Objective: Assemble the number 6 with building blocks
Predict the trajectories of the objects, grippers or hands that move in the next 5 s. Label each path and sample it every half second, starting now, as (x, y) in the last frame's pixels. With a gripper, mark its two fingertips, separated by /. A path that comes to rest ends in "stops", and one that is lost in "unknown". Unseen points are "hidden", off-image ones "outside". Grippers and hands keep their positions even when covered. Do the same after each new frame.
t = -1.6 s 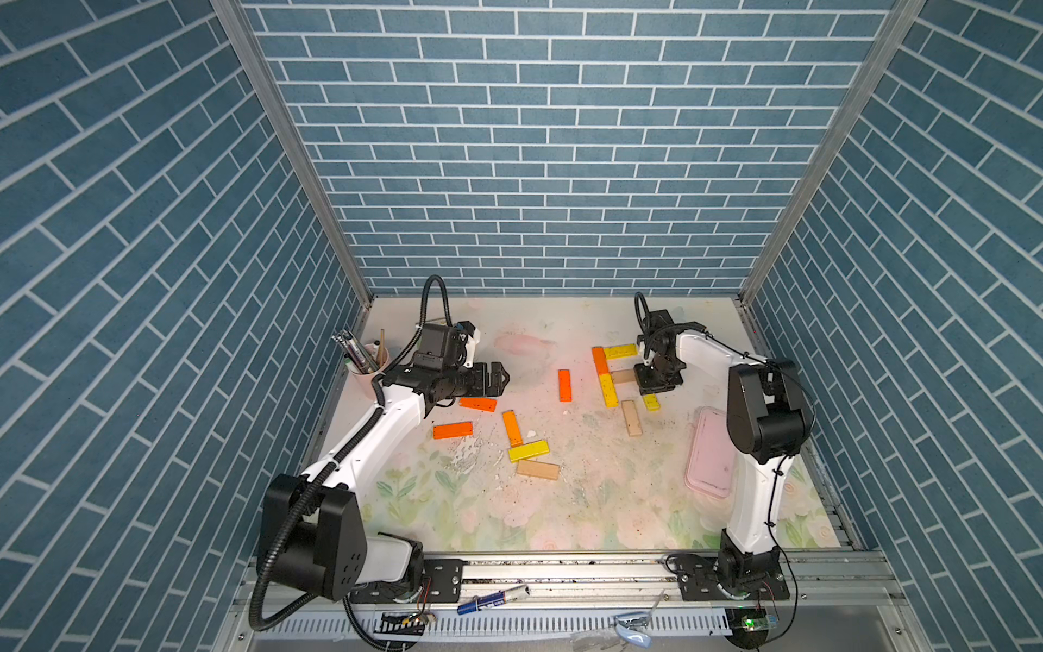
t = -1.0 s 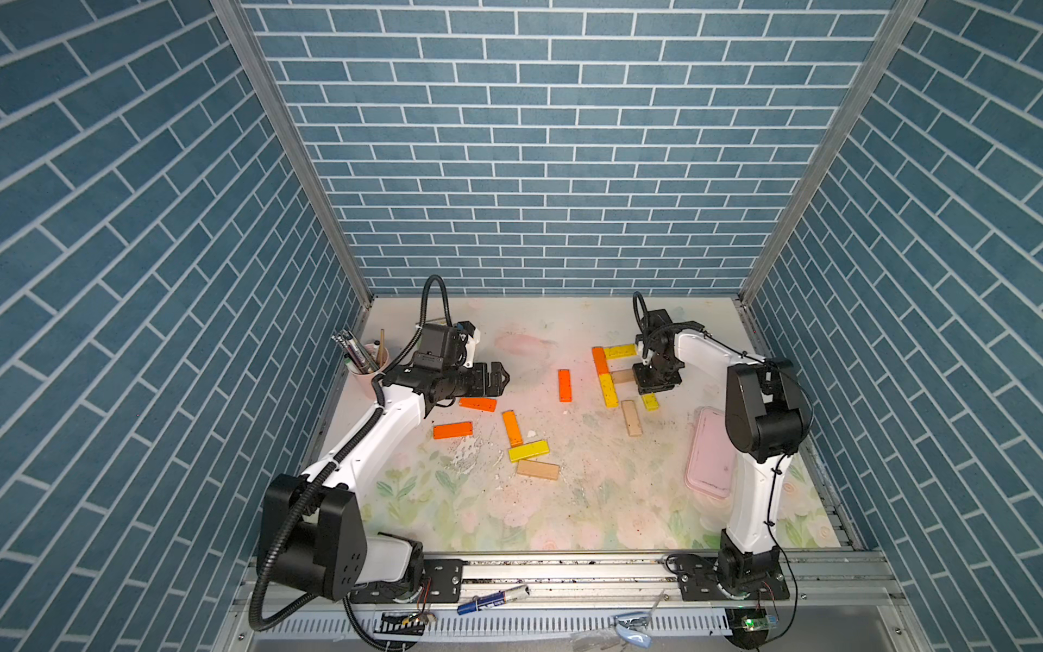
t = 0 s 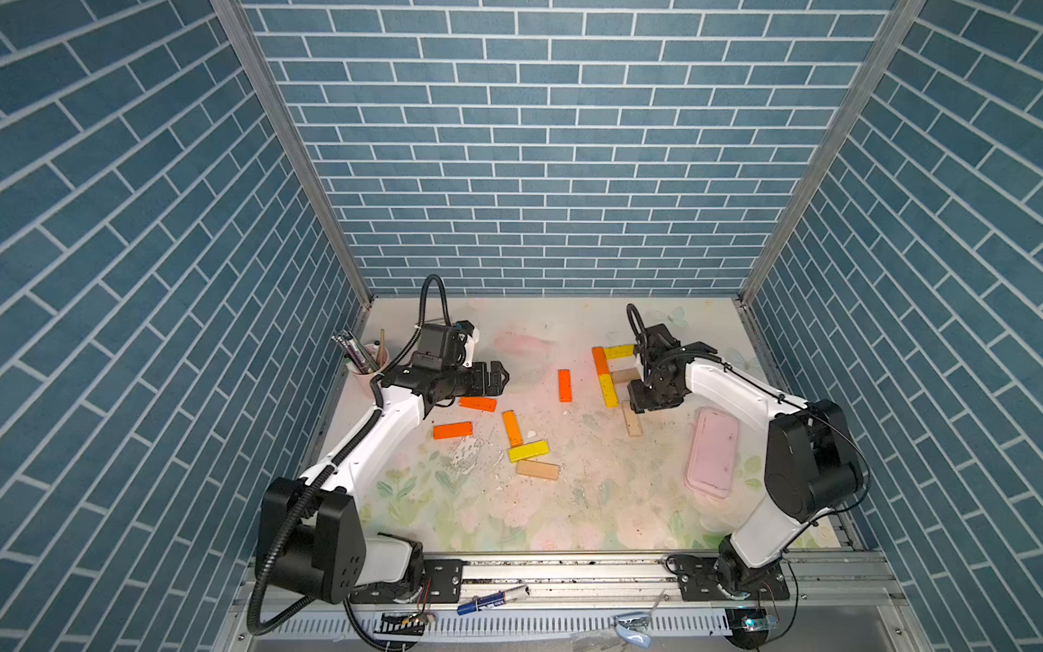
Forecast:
robot's right gripper: (633, 407)/(654, 404) (622, 425)/(640, 422) (622, 423)/(633, 422) (623, 432)/(634, 437) (616, 425)/(624, 434) (606, 400)/(620, 421) (625, 405)/(650, 412) (609, 426)/(646, 424) (602, 424)/(637, 418) stops

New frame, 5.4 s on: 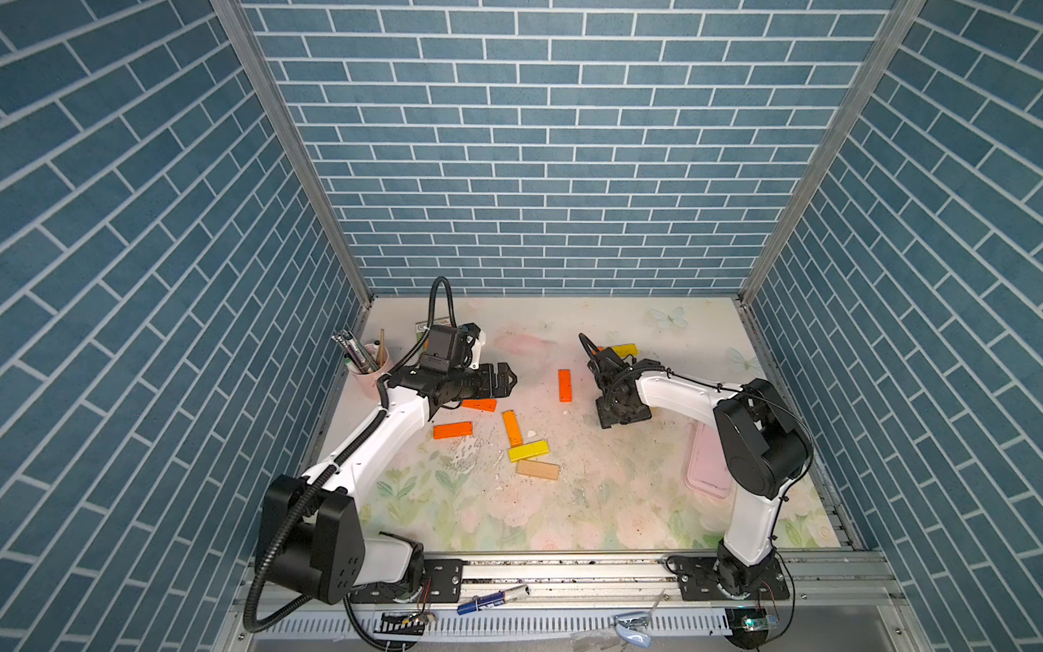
robot's right gripper: (608, 420)/(634, 414) (608, 417)/(634, 412) (610, 416)/(636, 411) (610, 415)/(636, 411) (605, 410)/(638, 404) (604, 366)/(633, 368) (593, 372)/(615, 373) (611, 419)/(624, 419) (604, 424)/(614, 425) stops

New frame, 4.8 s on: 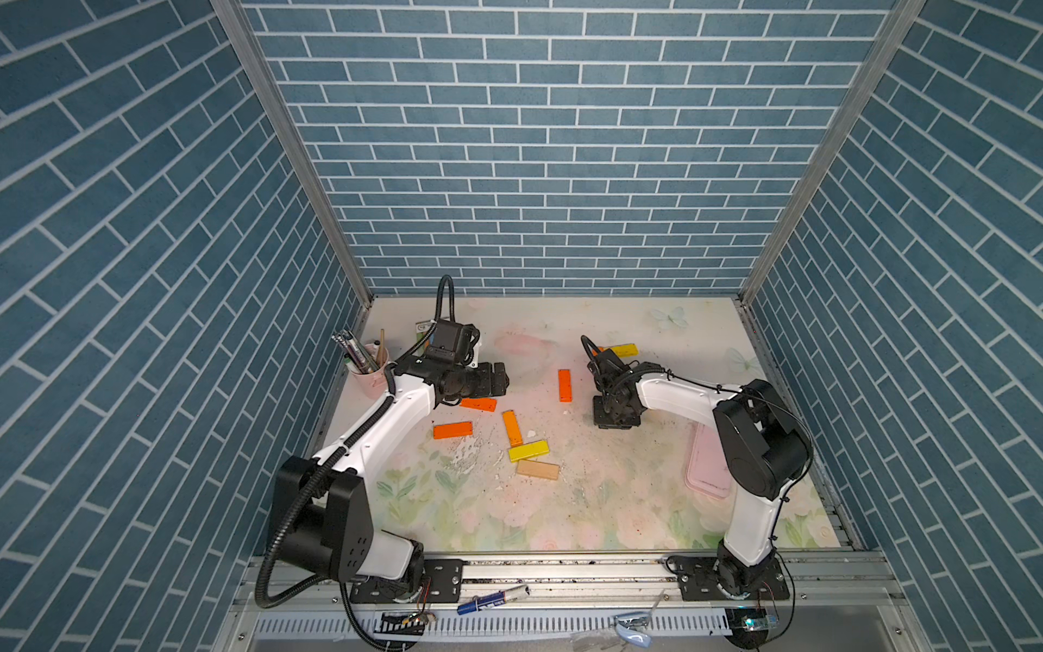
red-orange block: (564, 385) (564, 385) (564, 385) (564, 385) (564, 385) (564, 385) (541, 380) (523, 377) stops
robot's left gripper: (472, 386)/(508, 382) (472, 386)/(508, 382) (473, 386)/(509, 383) (471, 387)/(508, 382) (460, 382)/(497, 377) (459, 382)/(497, 377) (454, 380)/(491, 373) (449, 379)/(487, 372) (446, 379)/(484, 372) (453, 393)/(486, 385) (470, 414)/(492, 402)
robot's right gripper: (601, 424)/(611, 424) (600, 422)/(611, 422) (600, 421)/(611, 421) (583, 383)/(600, 383) (561, 379)/(582, 379) (555, 383)/(571, 383) (535, 376)/(545, 377) (517, 372)/(527, 374) (507, 361)/(524, 364) (568, 347)/(586, 349) (611, 402)/(629, 400)

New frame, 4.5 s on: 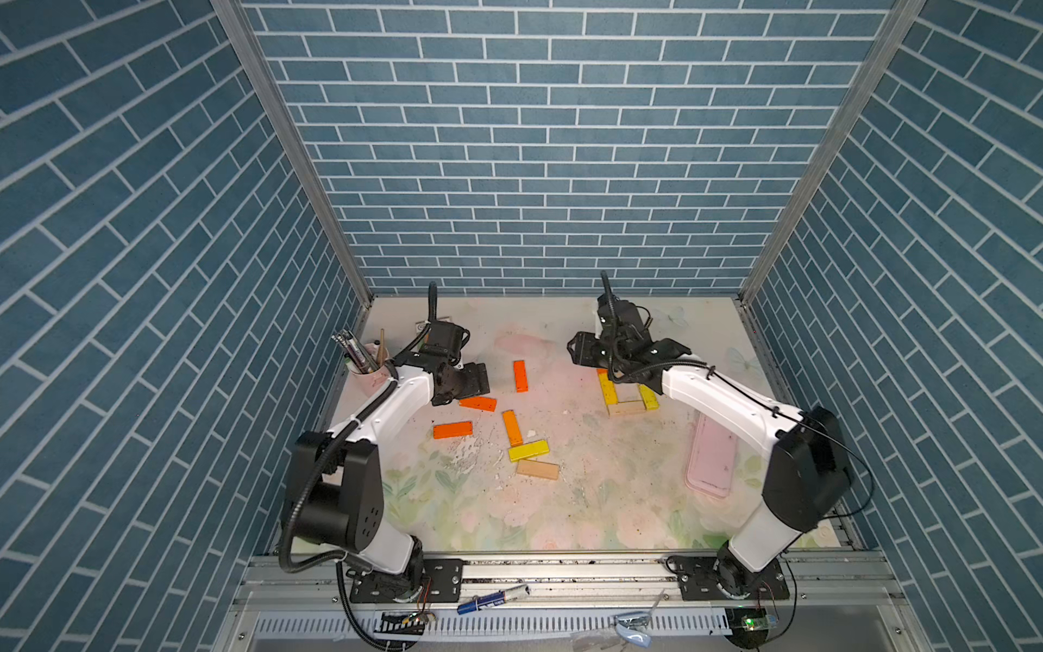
red-orange block: (477, 403) (478, 403) (479, 403) (479, 403) (479, 397) (489, 382) (532, 342) (551, 357) (556, 366) stops
robot's left gripper: (453, 393)/(486, 385) (470, 414)/(492, 402) (469, 419)/(488, 401) (473, 410)/(487, 391) (474, 407)/(481, 400) (479, 384)/(491, 383) (532, 337)/(541, 343) (554, 353)/(559, 362) (549, 362)/(552, 373) (547, 359)/(549, 375) (542, 356)/(545, 374)
robot's right gripper: (568, 347)/(586, 349) (611, 402)/(629, 400) (608, 403)/(627, 400) (609, 405)/(627, 401) (610, 404)/(628, 401) (615, 405)/(633, 402) (634, 391)/(651, 392) (644, 398)/(662, 400) stops

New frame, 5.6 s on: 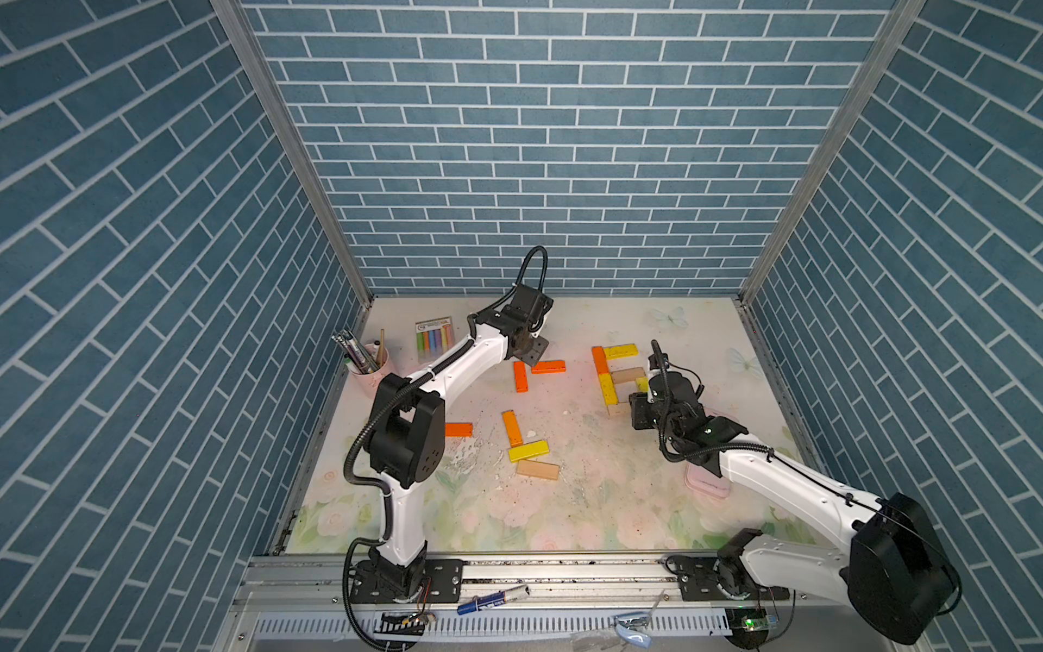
robot's left gripper: (517, 341)/(536, 352) (506, 384)/(526, 385) (511, 385)/(527, 384) (517, 384)/(528, 383) (519, 383)/(530, 382) stops

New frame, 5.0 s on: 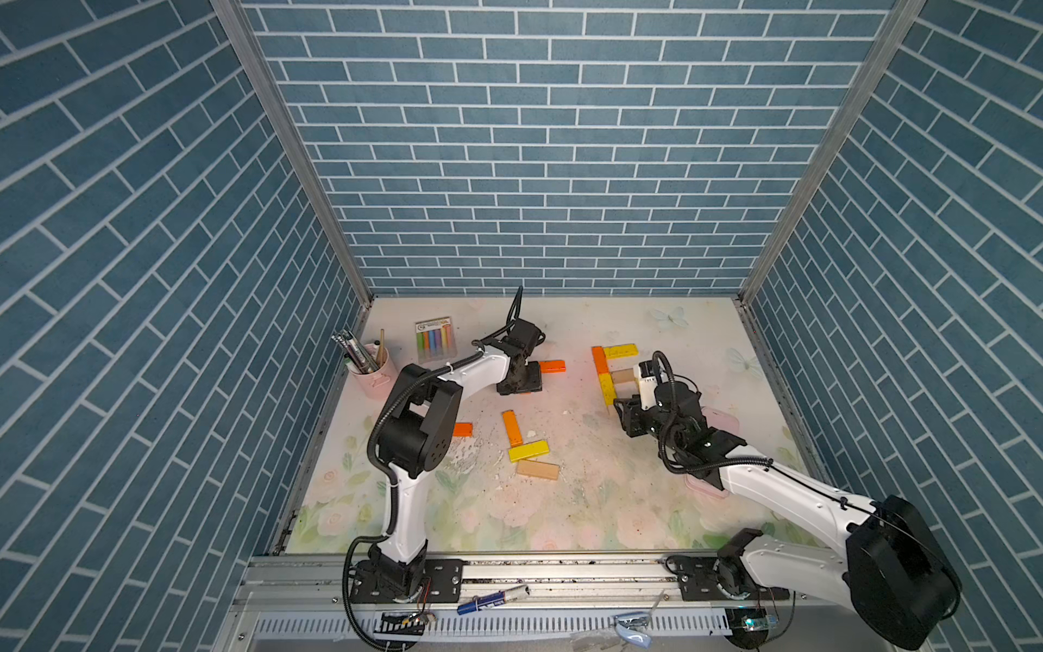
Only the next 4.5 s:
orange block: (512, 427) (512, 427) (512, 427) (512, 427) (512, 427) (512, 427) (513, 410) (520, 401) (525, 413) (526, 419)
robot's left gripper: (515, 387)/(536, 385) (488, 388)/(524, 386) (441, 396)/(478, 391) (419, 403)/(464, 396) (399, 405)/(444, 390) (399, 405)/(443, 389) (401, 405)/(444, 389) (408, 407)/(449, 391) stops
robot's right gripper: (615, 401)/(632, 398) (604, 409)/(627, 402) (540, 403)/(560, 395) (516, 420)/(536, 412) (509, 425)/(528, 417) (505, 431)/(517, 426) (505, 416)/(516, 414) (518, 399)/(529, 399) (521, 413)/(532, 413) (521, 418)/(533, 418)

